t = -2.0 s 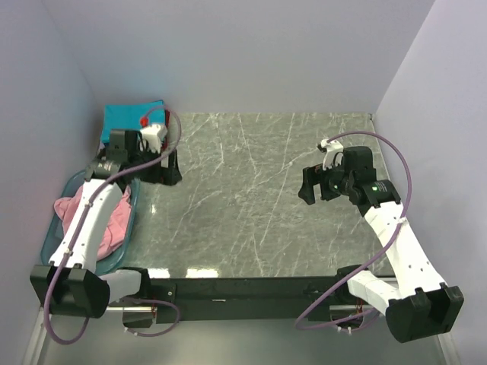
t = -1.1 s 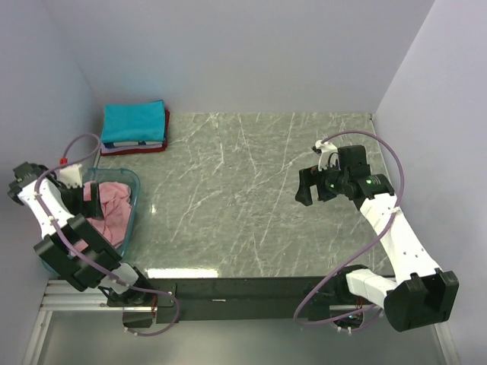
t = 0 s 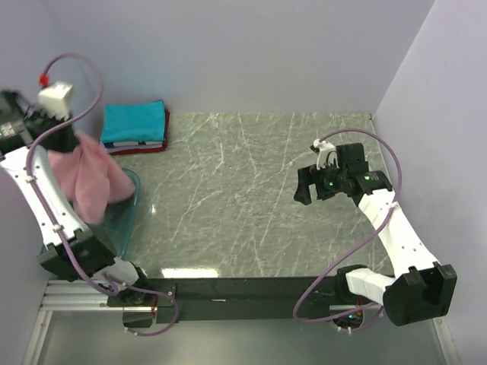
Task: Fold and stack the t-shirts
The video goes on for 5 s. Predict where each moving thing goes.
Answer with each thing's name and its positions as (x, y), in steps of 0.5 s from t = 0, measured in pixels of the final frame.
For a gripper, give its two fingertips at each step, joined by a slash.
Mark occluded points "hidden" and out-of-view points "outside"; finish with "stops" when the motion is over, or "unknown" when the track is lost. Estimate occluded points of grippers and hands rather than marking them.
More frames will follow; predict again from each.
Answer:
pink t-shirt: (89, 176) (229, 119) (287, 215) (288, 217) (288, 217) (276, 215) (261, 212) (254, 211) (252, 211) stops
robot's left gripper: (80, 141)/(80, 141) (168, 82)/(182, 94) (173, 176)/(189, 188) (238, 229)/(243, 250) (257, 249)/(265, 269) (254, 243)/(254, 243) (207, 215)/(207, 215) (199, 223)/(199, 223) (197, 222)/(197, 222) (193, 220)/(193, 220) (193, 219)/(193, 219)
robot's right gripper: (295, 197)/(315, 189) (303, 189)/(325, 183) (318, 192)/(341, 185) (312, 202)/(331, 196) (295, 193)/(313, 188) (284, 195)/(300, 190) (302, 195)/(302, 195) (291, 202)/(297, 199) (273, 198)/(282, 193) (296, 217)/(305, 214) (295, 225)/(303, 223)

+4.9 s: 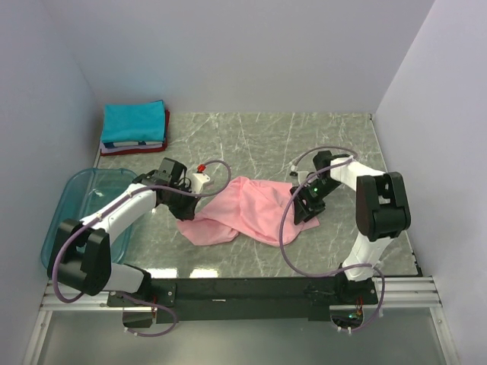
pink t-shirt: (250, 211) (248, 211) (246, 210) (247, 201) (266, 185) (266, 203) (266, 203) (266, 202) (261, 202) stops
robot's left gripper: (193, 218)/(193, 218) (193, 218)/(193, 218) (188, 202)/(188, 202) (185, 169)/(185, 169) (197, 166)/(197, 166) (203, 210)/(208, 218) (188, 216)/(193, 222) (192, 215)/(195, 218) (180, 213)/(180, 213) (180, 200)/(180, 200) (178, 191)/(178, 191)
robot's right gripper: (295, 223)/(303, 221) (296, 229)/(299, 228) (309, 208)/(309, 208) (327, 167)/(327, 167) (342, 145)/(342, 145) (341, 190)/(341, 190) (342, 194)/(342, 194) (341, 197)/(341, 197) (340, 206)/(340, 206) (335, 204)/(335, 204) (330, 204)/(330, 204)

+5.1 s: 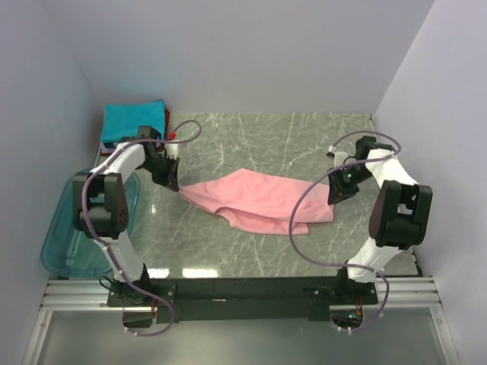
robot's left gripper: (178, 190)/(178, 190) (180, 192)/(180, 192) (180, 193)/(180, 193) (180, 193)/(180, 193) (178, 187)/(178, 187) (166, 159)/(166, 159) (167, 163)/(167, 163) (200, 215)/(200, 215) (189, 209)/(196, 221) (194, 217)/(188, 231) (197, 218)/(191, 230)
robot's right gripper: (329, 204)/(332, 203) (328, 209)/(335, 199) (328, 218)/(331, 206) (327, 215)/(327, 213) (332, 198)/(332, 198) (341, 164)/(341, 164) (345, 156)/(345, 156) (341, 180)/(341, 180) stops

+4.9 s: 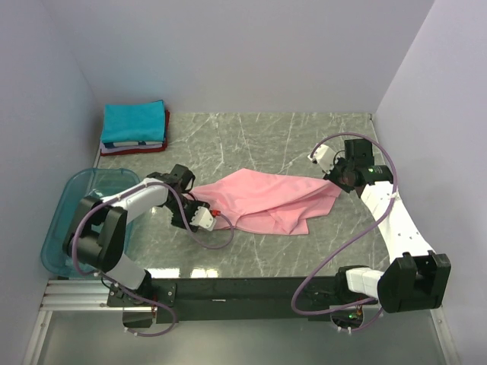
pink t-shirt: (263, 202) (263, 202) (266, 184) (267, 162) (263, 149) (277, 218) (249, 250) (245, 225) (243, 209) (243, 212) (243, 217)
robot's left gripper: (198, 217)/(191, 229) (195, 222)/(195, 224) (183, 161)/(183, 161) (152, 107)/(152, 107) (68, 111)/(68, 111) (87, 141)/(87, 141) (161, 179)/(161, 179) (174, 152)/(174, 152) (174, 147)/(174, 147) (174, 158)/(174, 158) (176, 189)/(176, 189)
robot's right gripper: (342, 180)/(342, 180) (342, 181)/(342, 181) (345, 165)/(345, 165) (379, 95)/(379, 95) (470, 113)/(470, 113) (432, 112)/(432, 112) (335, 171)/(335, 171) (325, 152)/(325, 152) (325, 145)/(325, 145) (327, 146)/(327, 146) (329, 159)/(329, 159)

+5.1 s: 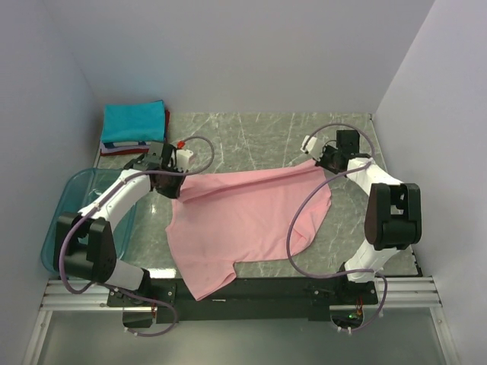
robot's left gripper: (178, 196)/(178, 196) (177, 201)/(177, 201) (179, 194)/(187, 199) (177, 199)/(186, 202) (178, 201)/(187, 204) (178, 204)/(182, 205) (174, 202)/(180, 204) (174, 186)/(180, 187) (179, 186)/(183, 186) (176, 165)/(183, 166) (198, 170)/(206, 174)
robot's right gripper: (328, 163)/(328, 163) (327, 175)/(327, 175) (321, 180)/(327, 169) (290, 218)/(296, 208) (291, 232)/(295, 225) (314, 234)/(314, 234) (345, 250)/(351, 239) (325, 204)/(331, 197) (309, 179)/(311, 177) (304, 167)/(309, 163) (296, 166)/(301, 163)

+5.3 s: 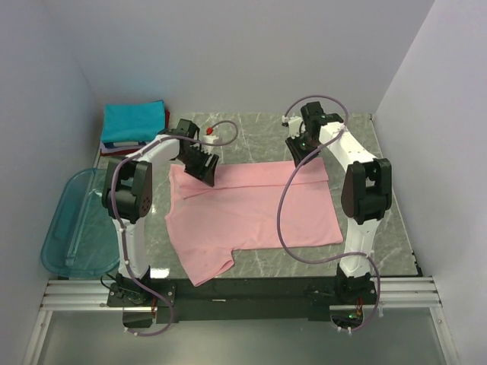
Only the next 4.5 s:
pink t-shirt: (247, 211) (247, 211) (247, 211) (247, 211) (247, 211) (248, 206) (248, 198) stops
robot's left gripper: (204, 180)/(214, 185) (212, 202)/(219, 207) (206, 189)/(213, 194) (227, 196)/(231, 199) (199, 176)/(203, 178) (186, 179)/(188, 179) (179, 163)/(190, 165) (175, 191)/(185, 208) (188, 238)/(189, 253) (195, 247)/(195, 263)
robot's right gripper: (297, 168)/(301, 165) (297, 168)/(302, 165) (299, 167)/(302, 165) (301, 168)/(304, 166) (302, 168)/(303, 167) (310, 169)/(310, 169) (302, 159)/(315, 150) (322, 207)/(330, 192) (333, 231)/(336, 219) (334, 231)/(336, 223)

